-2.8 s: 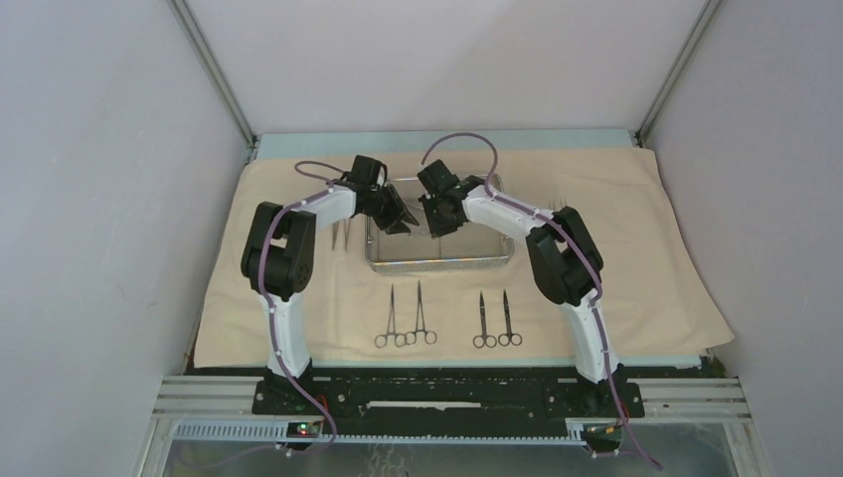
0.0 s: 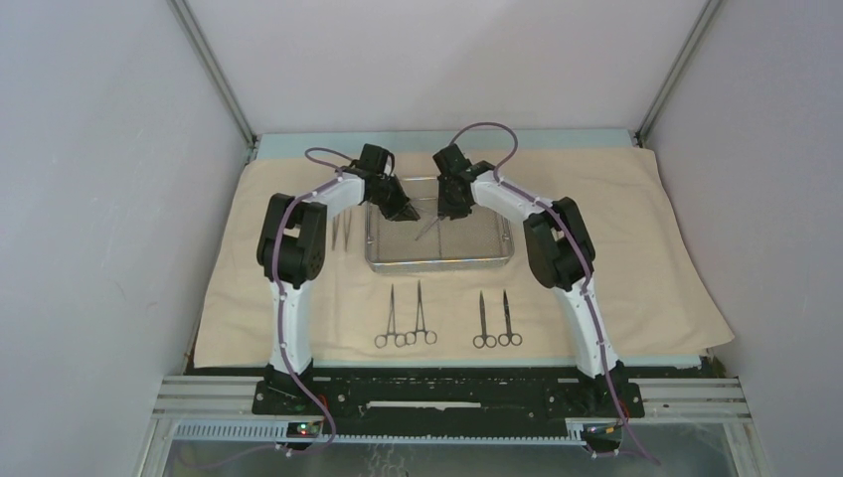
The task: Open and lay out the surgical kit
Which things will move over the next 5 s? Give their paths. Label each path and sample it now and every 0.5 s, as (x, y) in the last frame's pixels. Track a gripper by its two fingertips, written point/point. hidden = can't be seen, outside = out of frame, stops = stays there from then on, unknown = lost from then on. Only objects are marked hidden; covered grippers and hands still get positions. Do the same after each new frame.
robot's right gripper: (443, 217)/(450, 217) (432, 209)/(433, 209) (429, 207)/(435, 207) (427, 207)/(432, 207) (425, 206)/(430, 207) (427, 206)/(435, 207) (427, 217)/(434, 216) (430, 222)/(437, 221) (427, 227)/(434, 226) (424, 228)/(433, 227) (428, 234)/(428, 234)

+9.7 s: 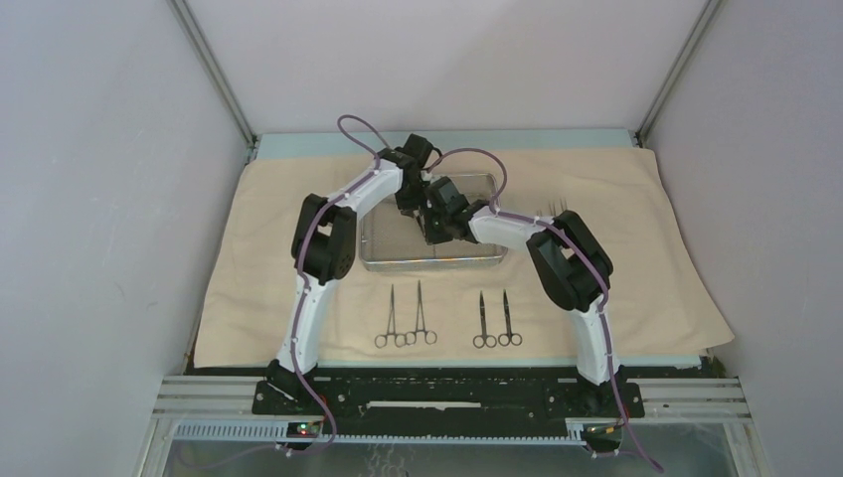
robot's left gripper: (414, 216)/(420, 214) (417, 216)/(417, 216) (415, 219)/(419, 218) (414, 223)/(421, 221) (408, 226)/(416, 224) (404, 228)/(416, 224) (406, 227)/(407, 227) (404, 228)/(404, 228) (403, 226)/(403, 226) (397, 219)/(397, 219) (397, 214)/(397, 214)

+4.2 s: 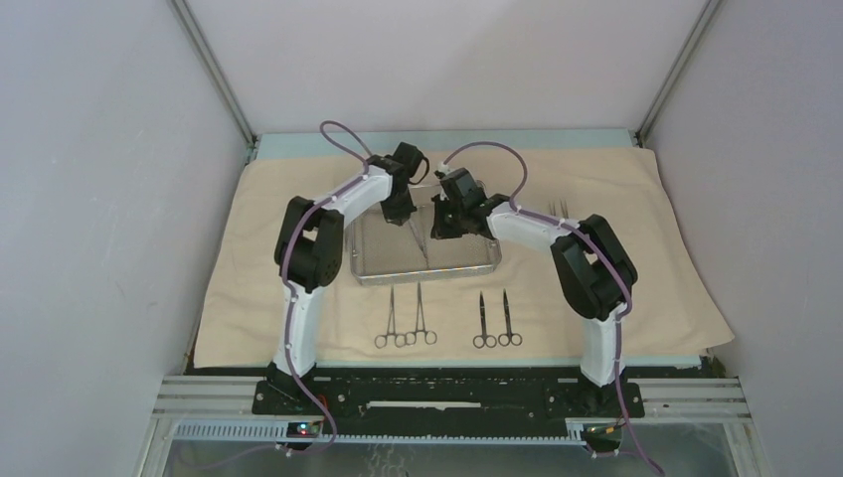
robot's right gripper: (431, 236)/(431, 236) (423, 250)/(425, 249) stops

